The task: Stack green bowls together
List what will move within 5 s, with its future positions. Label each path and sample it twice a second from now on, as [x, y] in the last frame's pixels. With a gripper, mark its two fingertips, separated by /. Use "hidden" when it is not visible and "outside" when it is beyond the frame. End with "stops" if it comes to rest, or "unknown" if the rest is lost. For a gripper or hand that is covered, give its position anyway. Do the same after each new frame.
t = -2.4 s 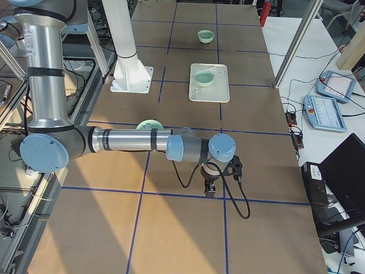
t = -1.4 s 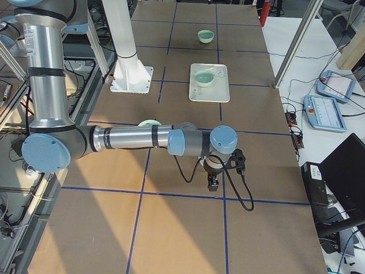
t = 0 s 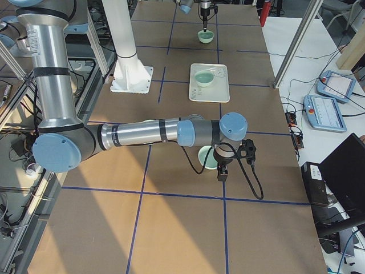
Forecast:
light green bowl: [206, 37] [206, 37] [206, 36] [205, 35] [210, 34] [215, 33] [215, 38] [213, 45] [211, 53] [207, 64] [204, 71]
left gripper: [205, 33]/[205, 30] [204, 35]/[204, 32] [204, 34]/[204, 32] [204, 32]/[204, 31] [207, 31]/[207, 30] [211, 30]/[211, 29] [211, 35]/[211, 34] [209, 42]/[209, 41] [206, 49]/[206, 48] [203, 60]/[203, 58] [200, 67]/[200, 65]
right gripper: [222, 182]/[222, 177] [222, 179]/[222, 174] [221, 176]/[221, 171] [219, 173]/[219, 169] [217, 174]/[217, 170] [215, 176]/[215, 172] [212, 176]/[212, 172] [212, 172]/[212, 169] [212, 168]/[212, 166] [214, 166]/[214, 163] [215, 164]/[215, 161]

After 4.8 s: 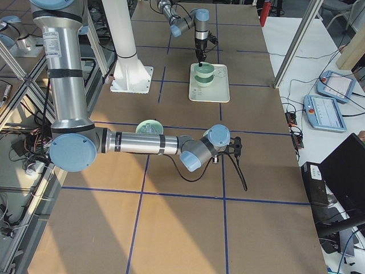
left gripper: [200, 67]/[200, 65] [200, 68]/[200, 66] [201, 68]/[201, 67] [204, 68]/[204, 65] [208, 66]/[208, 63] [213, 53]/[213, 50] [218, 39]/[217, 37] [222, 27]/[222, 25] [224, 19]/[224, 17] [226, 12]/[226, 10] [227, 9]/[227, 7]
right gripper: [216, 164]/[216, 162] [215, 163]/[215, 161] [215, 163]/[215, 161] [215, 161]/[215, 159] [216, 158]/[216, 156] [217, 133]/[217, 131] [219, 109]/[219, 107] [219, 89]/[219, 87] [213, 86]/[213, 84] [206, 83]/[206, 81] [204, 83]/[204, 80]

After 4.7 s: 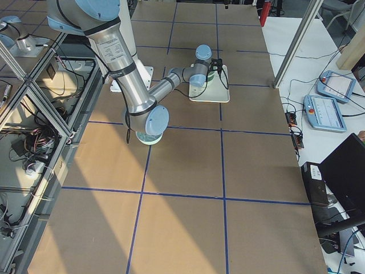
right gripper: [204, 82]/[204, 81] [204, 83]/[204, 80] [205, 83]/[205, 79] [211, 79]/[211, 75] [214, 95]/[214, 91] [214, 119]/[214, 114] [210, 148]/[210, 143] [206, 177]/[206, 172] [204, 191]/[203, 187] [202, 197]/[202, 192] [201, 201]/[201, 196]

